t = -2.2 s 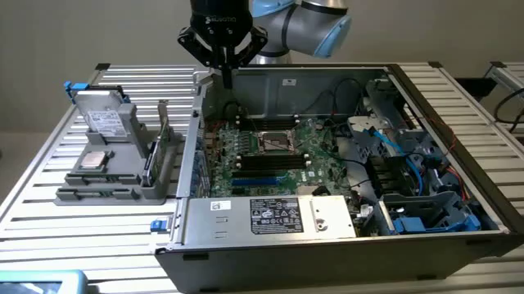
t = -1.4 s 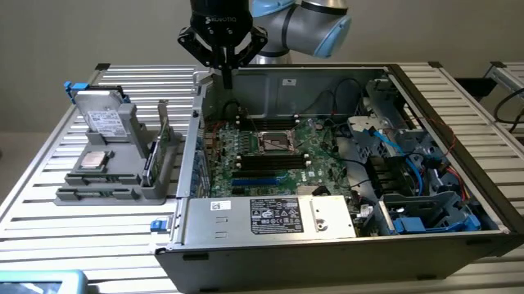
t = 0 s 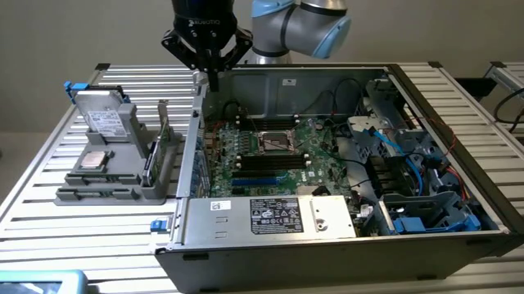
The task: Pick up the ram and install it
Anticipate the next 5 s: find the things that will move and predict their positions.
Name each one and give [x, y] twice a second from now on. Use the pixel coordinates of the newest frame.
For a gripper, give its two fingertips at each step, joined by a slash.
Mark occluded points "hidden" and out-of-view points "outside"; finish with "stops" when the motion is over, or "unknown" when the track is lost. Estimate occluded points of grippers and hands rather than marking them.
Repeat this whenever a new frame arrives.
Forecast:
gripper: [215, 90]/[215, 90] [201, 91]/[201, 91] [187, 92]/[187, 92] [175, 95]/[175, 95] [170, 98]/[169, 98] [162, 101]/[161, 101] [150, 105]/[150, 105] [139, 110]/[138, 110] [132, 114]/[132, 114] [127, 119]/[126, 119] [120, 122]/[120, 122]

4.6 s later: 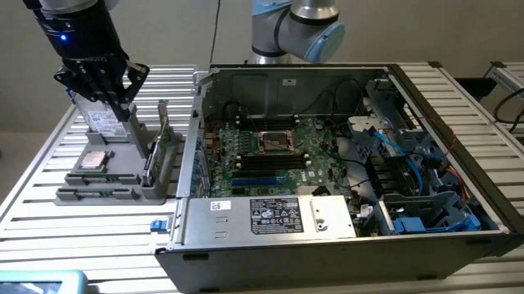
gripper: [125, 119]/[125, 119] [118, 123]/[118, 123] [109, 127]/[108, 127] [101, 131]/[101, 131] [98, 134]/[98, 134] [99, 138]/[99, 138] stops

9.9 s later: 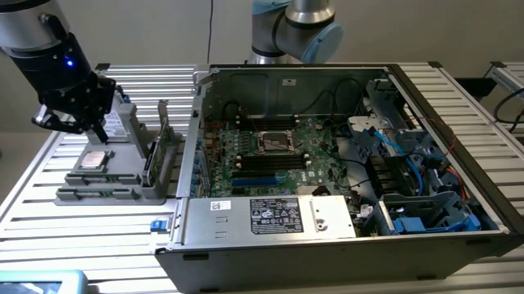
gripper: [102, 140]/[101, 141] [101, 141]/[101, 141] [100, 141]/[100, 141] [99, 142]/[99, 142] [98, 143]/[98, 143] [97, 143]/[97, 143] [97, 143]/[97, 144] [97, 143]/[97, 144] [97, 143]/[97, 144] [98, 140]/[93, 148] [93, 141]/[86, 152]

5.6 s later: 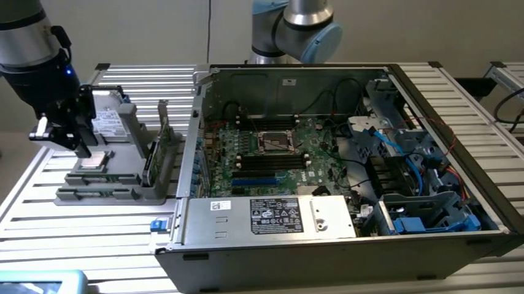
gripper: [92, 147]/[85, 158] [93, 153]/[86, 164] [94, 157]/[87, 168] [94, 161]/[88, 173] [96, 165]/[90, 176] [97, 169]/[91, 180] [98, 173]/[92, 185] [99, 178]/[93, 190] [101, 181]/[95, 192] [103, 183]/[98, 195] [105, 185]/[99, 197]

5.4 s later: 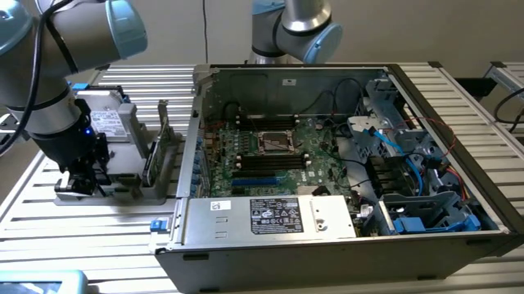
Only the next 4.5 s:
green RAM stick: [97, 194] [96, 191] [94, 188] [93, 185] [91, 182] [86, 177] [79, 169] [71, 161] [66, 153] [65, 145]
gripper: [105, 186]/[100, 197] [106, 187]/[100, 198] [104, 192]/[102, 194] [99, 187]/[99, 189] [94, 181]/[93, 183] [89, 174]/[88, 175] [83, 166]/[82, 168] [78, 159]/[77, 161] [77, 152]/[76, 154] [78, 143]/[77, 144]

